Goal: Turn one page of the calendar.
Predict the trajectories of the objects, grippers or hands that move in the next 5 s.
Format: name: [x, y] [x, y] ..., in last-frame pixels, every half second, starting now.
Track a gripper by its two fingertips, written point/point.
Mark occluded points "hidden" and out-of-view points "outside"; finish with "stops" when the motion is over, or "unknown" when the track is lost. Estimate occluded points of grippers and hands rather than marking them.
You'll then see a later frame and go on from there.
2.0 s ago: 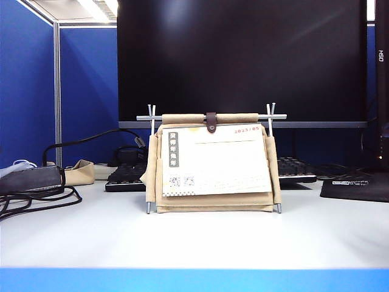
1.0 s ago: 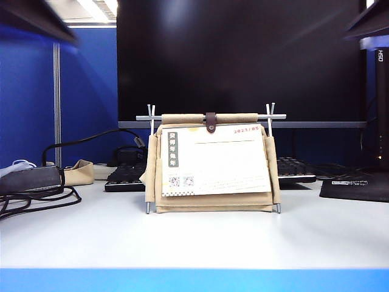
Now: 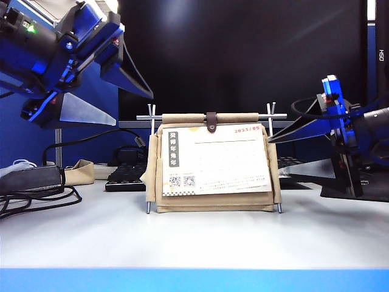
white May calendar page: [216, 160] [215, 160] [212, 159] [213, 159] [214, 157] [202, 143] [202, 144] [201, 143] [200, 132] [199, 128] [199, 128]
beige tent-shaped calendar stand: [213, 163] [212, 163] [209, 162] [209, 162] [210, 161] [206, 161] stops
robot's left gripper: [116, 121]/[152, 94] [118, 121]/[154, 93] [118, 121]/[154, 93] [117, 125]/[153, 97] [117, 125]/[153, 98] [116, 125]/[152, 98] [110, 125]/[148, 100] [109, 147]/[149, 123] [91, 152]/[131, 121] [123, 159]/[148, 114] [146, 155]/[159, 125]
robot's right gripper: [269, 145]/[280, 177] [260, 172]/[278, 201] [250, 174]/[268, 201] [245, 169]/[262, 196] [249, 162]/[267, 187] [242, 149]/[251, 172] [243, 154]/[246, 164] [244, 159]/[244, 160] [240, 132]/[240, 133] stops

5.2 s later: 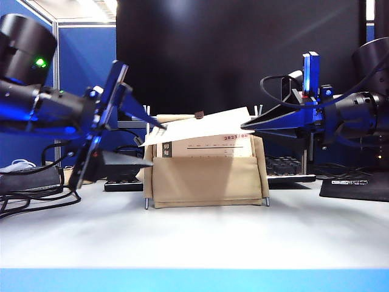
white May calendar page: [199, 128] [201, 128] [203, 126] [205, 111] [207, 100] [206, 89] [201, 80] [203, 75] [203, 74] [200, 77] [198, 78]
robot's left gripper: [154, 167]/[169, 132] [167, 138]/[169, 131] [176, 133]/[176, 132] [187, 103]/[188, 101] [189, 92]/[189, 91] [190, 76]/[191, 67] [193, 61]/[194, 49] [194, 64]/[198, 45] [186, 64]/[191, 46] [179, 60]/[185, 44] [186, 67]/[192, 53]
robot's right gripper: [240, 130]/[240, 132] [240, 130]/[240, 132] [240, 124]/[240, 125] [241, 90]/[241, 92] [240, 80]/[240, 82] [239, 67]/[238, 74] [237, 56]/[236, 64] [237, 53]/[237, 61] [235, 37]/[234, 50] [235, 46]/[234, 59] [234, 46]/[234, 59]

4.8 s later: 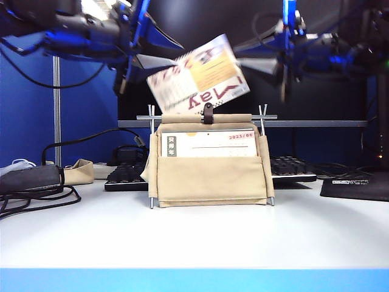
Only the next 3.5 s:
robot's left gripper: [179, 63]/[185, 47] [191, 60]/[196, 46] outside [2, 4]/outside outside outside outside outside
robot's right gripper: [235, 52]/[235, 64] [238, 49]/[239, 61] outside [337, 77]/[337, 79] [385, 178]/[386, 178] outside outside outside

